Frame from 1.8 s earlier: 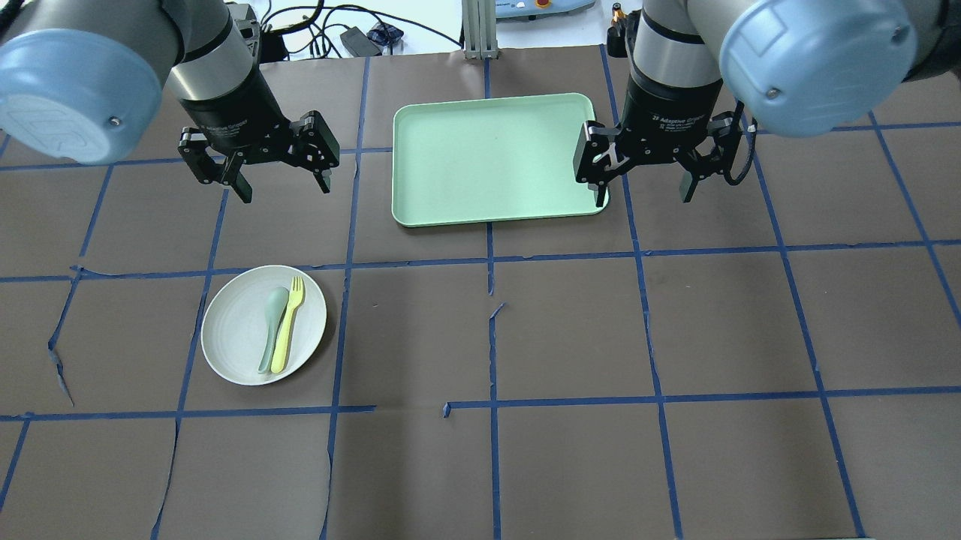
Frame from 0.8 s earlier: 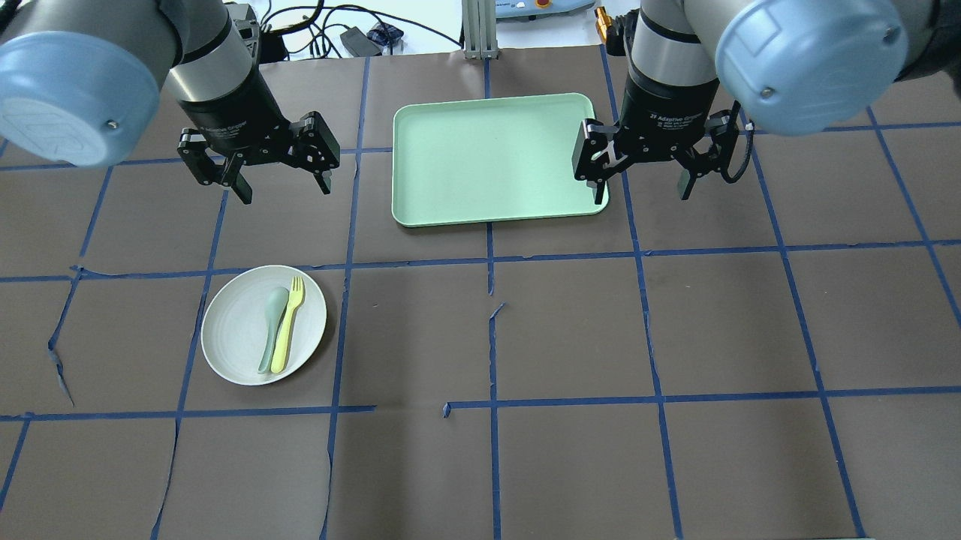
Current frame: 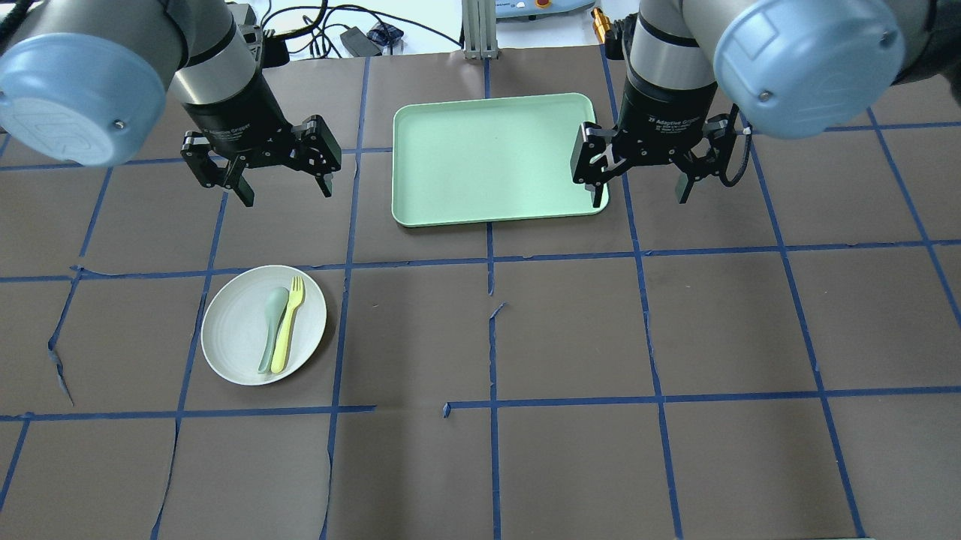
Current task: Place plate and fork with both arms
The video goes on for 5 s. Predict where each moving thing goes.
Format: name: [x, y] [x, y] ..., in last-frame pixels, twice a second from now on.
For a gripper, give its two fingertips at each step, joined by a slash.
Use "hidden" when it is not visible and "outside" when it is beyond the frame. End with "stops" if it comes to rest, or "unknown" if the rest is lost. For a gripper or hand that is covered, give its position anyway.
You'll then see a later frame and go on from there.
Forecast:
white round plate: [264, 324] [264, 324] [264, 324] [264, 324] [264, 324] [264, 324] [264, 317] [264, 285] [296, 219] [394, 152] [459, 140]
yellow plastic fork: [287, 324] [287, 324] [287, 324] [287, 324] [287, 324] [287, 324] [287, 318] [289, 289] [321, 221] [413, 153] [474, 141]
pale green spoon: [273, 326] [273, 326] [273, 326] [273, 326] [273, 326] [273, 326] [273, 319] [273, 291] [304, 227] [397, 161] [459, 149]
robot's left gripper: [256, 202]/[327, 193] [258, 204]/[329, 194] [232, 218]/[301, 207] [176, 256]/[235, 246] [181, 304]/[229, 299] [190, 332]/[227, 329] [207, 340]/[221, 339] [205, 308]/[207, 307] [231, 246]/[233, 244] [346, 166]/[348, 164] [424, 160]/[426, 159]
robot's right gripper: [599, 201]/[676, 198] [599, 202]/[676, 199] [599, 204]/[676, 200] [596, 208]/[671, 204] [595, 216]/[668, 212] [595, 224]/[668, 220] [597, 229]/[669, 225] stops

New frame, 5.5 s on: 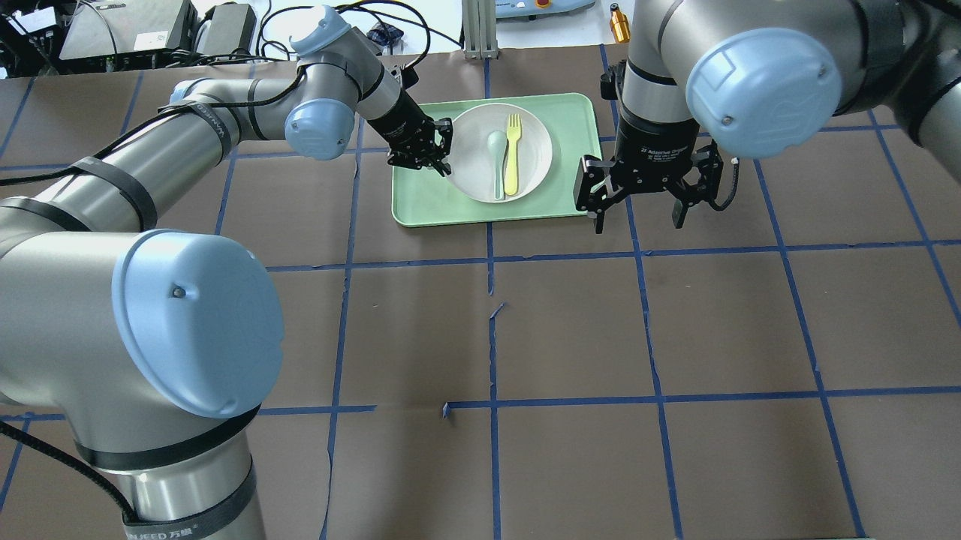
yellow plastic fork: [512, 154] [512, 158] [512, 158] [512, 158] [512, 158] [512, 158] [513, 156] [515, 155] [516, 153] [528, 136] [567, 139]
robot's left gripper: [446, 172]/[448, 171] [435, 169]/[457, 159] [350, 157]/[401, 147] [223, 159]/[285, 157] [204, 183]/[267, 180] [206, 193]/[269, 190] [208, 198]/[271, 195] [208, 199]/[271, 195] [208, 199]/[270, 195] stops
robot's right gripper: [602, 228]/[674, 223] [593, 198]/[662, 195] [564, 129]/[625, 134] [526, 119]/[574, 128] [508, 141]/[546, 147] [508, 158]/[533, 162] [506, 163]/[530, 166] [509, 167]/[530, 170] [517, 164]/[521, 165] [524, 140]/[529, 140] [566, 148]/[570, 148]

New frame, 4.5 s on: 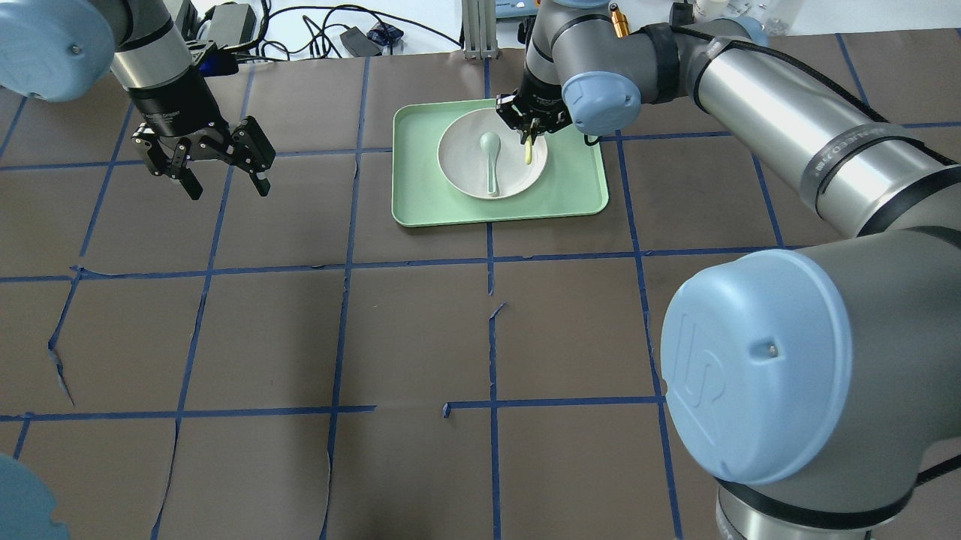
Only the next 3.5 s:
yellow plastic fork: [530, 135] [566, 141] [560, 155] stops
robot's left gripper: [202, 197]/[265, 193] [201, 196]/[264, 192] [202, 196]/[265, 192] [199, 189]/[264, 185] [203, 181]/[269, 173] [271, 187]/[338, 179] [260, 193]/[332, 190] [243, 192]/[318, 190]
robot's right gripper: [528, 139]/[533, 139] [567, 151]/[571, 151] [565, 160]/[578, 160] [579, 145]/[627, 142] [606, 145]/[673, 138] [614, 147]/[687, 141] [607, 151]/[680, 147] [608, 161]/[680, 156]

